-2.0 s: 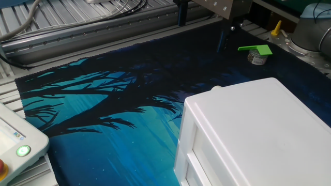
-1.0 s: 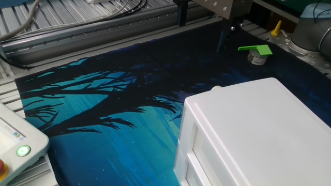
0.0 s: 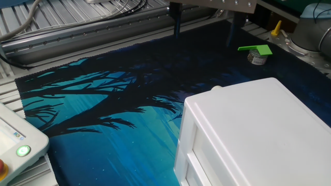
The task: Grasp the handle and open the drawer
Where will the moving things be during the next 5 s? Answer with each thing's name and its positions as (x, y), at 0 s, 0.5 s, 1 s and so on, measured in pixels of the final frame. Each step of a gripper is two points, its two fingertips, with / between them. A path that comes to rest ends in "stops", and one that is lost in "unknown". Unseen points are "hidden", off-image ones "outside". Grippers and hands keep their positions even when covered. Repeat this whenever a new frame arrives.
gripper: (176, 37)/(228, 46) (183, 41)/(221, 46) (191, 42)/(208, 44) (196, 43)/(201, 43) (191, 41)/(202, 42) (188, 41)/(207, 40) (191, 48)/(228, 44) (179, 37)/(213, 36) (182, 37)/(214, 34) (185, 40)/(217, 36) (187, 44)/(220, 39)

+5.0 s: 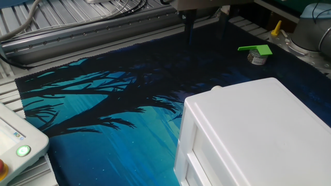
gripper: (187, 44)/(220, 39) (189, 47)/(221, 42) (199, 50)/(228, 40) (208, 51)/(236, 39) (198, 58)/(240, 49) (203, 67)/(247, 58) (210, 73)/(253, 64) (212, 79)/(256, 70) (208, 87)/(252, 78) (206, 95)/(249, 85) (207, 100)/(249, 90)

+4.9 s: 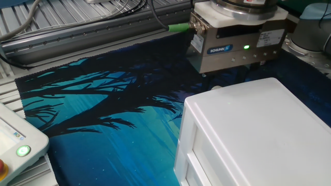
white plastic drawer: (257, 142) (257, 142) (257, 142) (257, 142) (257, 142) (259, 142) (259, 142) (259, 142) (259, 141) (256, 138) (253, 134)
gripper: (206, 100)/(249, 90) (209, 101)/(252, 92) (210, 102)/(253, 92) (209, 104)/(252, 94) (213, 104)/(248, 96) (216, 104)/(246, 97) (215, 103)/(243, 97) (216, 102)/(239, 97) (216, 101)/(238, 96) (213, 99)/(234, 94) (210, 96)/(231, 91)

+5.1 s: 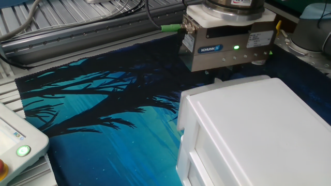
white plastic drawer: (252, 134) (247, 127) (242, 120) (238, 113) (234, 106) (231, 101) stops
gripper: (209, 96)/(230, 91) (205, 89)/(226, 85) (201, 84)/(221, 79) (197, 78)/(216, 74) (193, 73)/(211, 69) (191, 70)/(208, 67) (189, 70)/(209, 66) (184, 69)/(218, 63) (185, 63)/(225, 56) (187, 45)/(225, 39) (190, 24)/(225, 20)

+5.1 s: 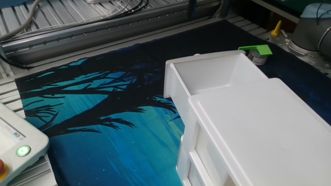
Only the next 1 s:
gripper: (191, 20)/(224, 17) (194, 15)/(229, 19) (197, 10)/(233, 22)

